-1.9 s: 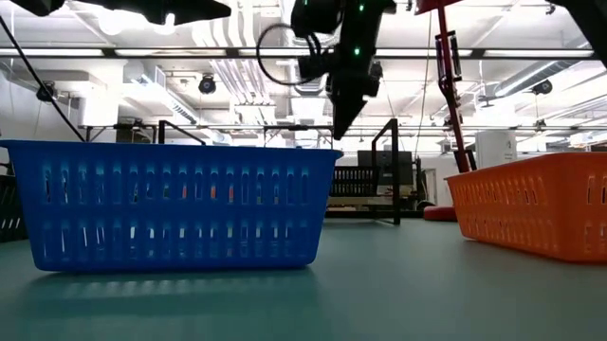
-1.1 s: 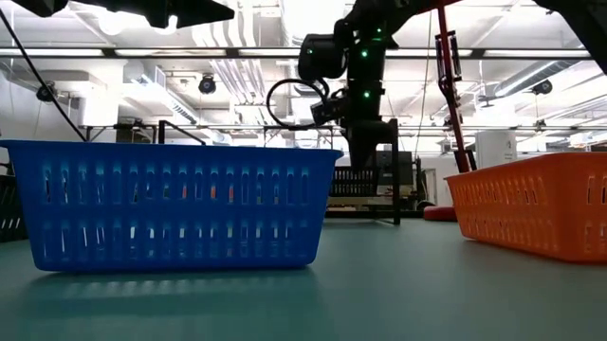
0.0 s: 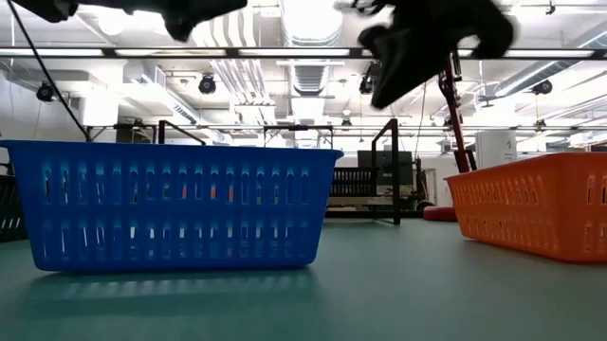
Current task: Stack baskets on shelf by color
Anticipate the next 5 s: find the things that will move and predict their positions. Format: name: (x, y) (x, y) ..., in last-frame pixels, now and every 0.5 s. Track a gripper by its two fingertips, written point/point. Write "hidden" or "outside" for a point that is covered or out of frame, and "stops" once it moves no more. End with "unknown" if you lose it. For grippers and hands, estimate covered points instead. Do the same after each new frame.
black plastic basket: (21, 207) (21, 207) (21, 207) (21, 207) (21, 207) (32, 179) (51, 134) (102, 76) (239, 50) (314, 48) (324, 81)
robot's left gripper: (246, 2)/(246, 2) (240, 85)/(240, 85) (67, 128)/(67, 128) (2, 147)/(21, 151) (7, 182)/(28, 187) (20, 194)/(21, 194) (53, 129)/(53, 129) (118, 18)/(118, 18) outside (313, 19)/(313, 19) (311, 79)/(311, 79)
robot's right gripper: (368, 106)/(368, 106) (388, 57)/(388, 57) (413, 50)/(413, 50) (422, 60)/(422, 60) (424, 59)/(424, 59) (431, 68)/(431, 68) (445, 52)/(445, 52) (445, 56)/(445, 56) (464, 47)/(464, 47) (473, 33)/(473, 33) (475, 38)/(475, 38)

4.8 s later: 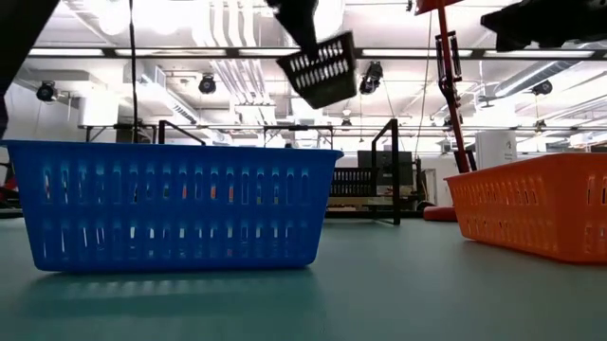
black plastic basket: (321, 71) (329, 95) (337, 118) (344, 138) (346, 143) (348, 152) (348, 179) stops
robot's left gripper: (311, 61)/(311, 61) (328, 100)/(328, 100) (339, 122)/(339, 122) (344, 134)/(344, 134) (344, 139)/(344, 139) (348, 135)/(349, 136) (347, 135)/(349, 137) (358, 112)/(361, 113) (359, 73)/(359, 71) (284, 34)/(284, 22) (203, 48)/(193, 26)
robot's right gripper: (475, 38)/(475, 38) (475, 39)/(475, 39) (472, 52)/(472, 52) (470, 53)/(470, 53) stops

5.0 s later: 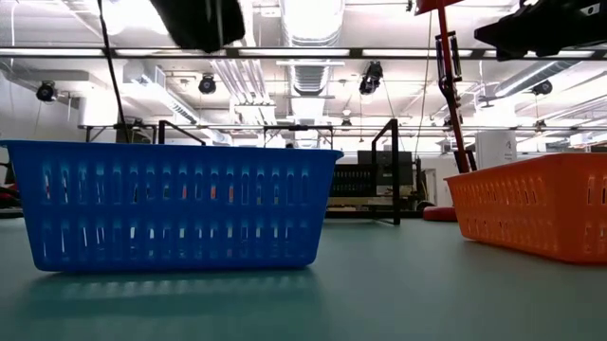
blue plastic basket: (172, 206) (154, 206) (157, 206) (175, 206) (175, 206) (175, 206) (175, 206) (175, 206) (180, 191) (225, 119) (275, 95)
robot's left gripper: (203, 48)/(193, 26) (134, 164)/(124, 158) (175, 170)/(172, 174) (164, 121)/(171, 116) (211, 105)/(227, 90) (213, 123)/(221, 116) (219, 148)/(240, 135) (220, 194)/(242, 184) (223, 180)/(224, 179) (221, 92)/(221, 92) (273, 73)/(273, 73)

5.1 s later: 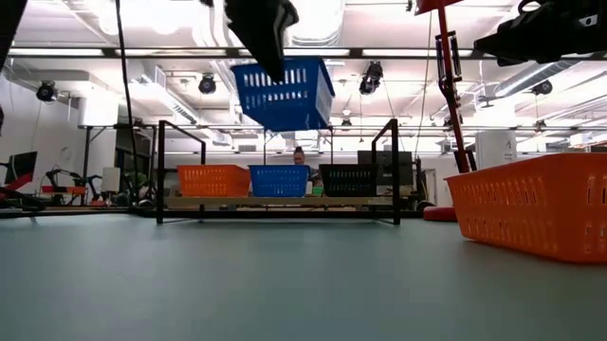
blue plastic basket: (285, 94) (288, 119) (289, 142) (284, 147) (280, 150) (280, 150) (280, 150) (280, 167) (281, 177) stops
robot's left gripper: (277, 81)/(277, 81) (294, 105)/(294, 105) (288, 134)/(288, 134) (285, 139)/(285, 139) (281, 144)/(281, 144) (281, 144)/(281, 144) (281, 144)/(281, 144) (283, 143)/(282, 144) (293, 127)/(292, 128) (333, 75)/(333, 70) (330, 77)/(331, 74)
robot's right gripper: (468, 66)/(468, 66) (468, 67)/(468, 67) (469, 68)/(469, 68) (468, 68)/(468, 68) (468, 68)/(468, 68) (468, 68)/(468, 68) (469, 69)/(469, 69) (469, 69)/(469, 69) (469, 69)/(469, 69) (469, 69)/(469, 69) (477, 40)/(477, 40)

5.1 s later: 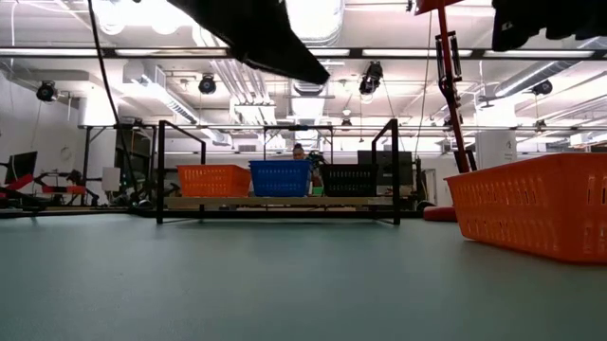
orange plastic basket: (554, 207) (554, 207) (554, 207) (554, 207) (551, 206) (541, 206) (541, 206) (541, 206) (541, 206) (541, 206) (496, 166)
robot's left gripper: (322, 75)/(322, 73) (289, 51)/(289, 50) (268, 58)/(267, 57) (269, 51)/(268, 49) (268, 49)/(268, 43) (264, 20)/(262, 12) outside outside outside outside outside
robot's right gripper: (482, 25)/(482, 25) (477, 11)/(477, 11) outside outside outside outside (515, 87)/(515, 87) (442, 8)/(442, 8) outside/(573, 89) outside/(582, 198) (514, 168)/(514, 168)

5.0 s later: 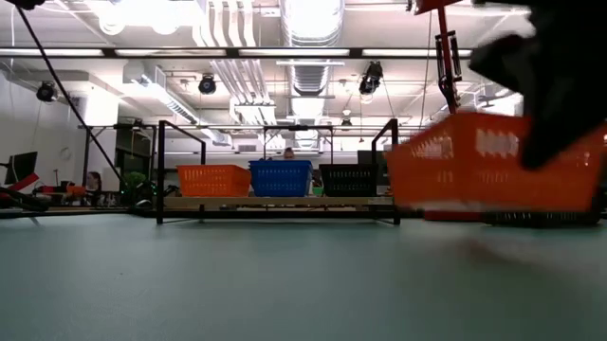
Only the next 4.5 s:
orange plastic basket: (496, 166) (387, 117) (279, 67) (270, 73) (258, 81) (229, 99) (219, 138) (221, 144) (225, 151) (212, 165)
robot's right gripper: (514, 168)/(514, 168) (328, 77)/(328, 77) (266, 70)/(266, 70) (258, 82)/(258, 82) (238, 66)/(238, 66) (217, 94)/(217, 94) (205, 133)/(205, 133) (208, 141)/(208, 140) (210, 141)/(216, 137) (221, 131)/(227, 127)

